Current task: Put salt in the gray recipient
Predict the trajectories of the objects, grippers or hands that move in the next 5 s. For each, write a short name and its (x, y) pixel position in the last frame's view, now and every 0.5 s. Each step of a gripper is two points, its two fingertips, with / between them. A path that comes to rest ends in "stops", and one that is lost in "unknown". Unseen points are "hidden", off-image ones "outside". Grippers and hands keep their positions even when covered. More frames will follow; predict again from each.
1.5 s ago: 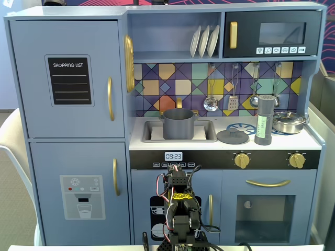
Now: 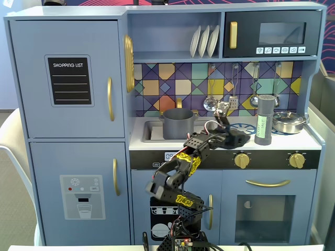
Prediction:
gray salt shaker: (264, 120) (264, 120) (264, 120) (262, 119) (243, 105) (199, 90) (175, 90) (169, 90) (167, 83) (165, 79) (171, 87)
black robot gripper: (246, 135)/(250, 137) (254, 127)/(263, 128) (261, 118)/(276, 119) (260, 115)/(275, 115) (241, 99)/(253, 105) (200, 83)/(203, 95) (180, 85)/(172, 97) (176, 85)/(164, 95) (174, 79)/(162, 88) (172, 75)/(160, 85) (177, 83)/(167, 93)

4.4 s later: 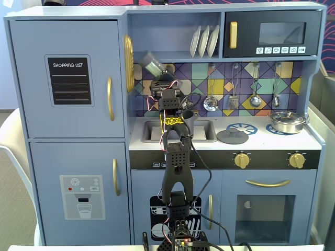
gray salt shaker: (164, 77) (168, 89) (195, 84) (253, 94) (262, 115) (265, 118) stops
black robot gripper: (171, 73)/(160, 83) (175, 85)/(163, 95) (198, 78)/(196, 89) (249, 90)/(264, 91) (259, 110)/(274, 111) (261, 113)/(276, 114) (262, 115)/(278, 115) (259, 121)/(276, 122) (205, 139)/(213, 139) (176, 164)/(179, 164) (174, 173)/(177, 173)

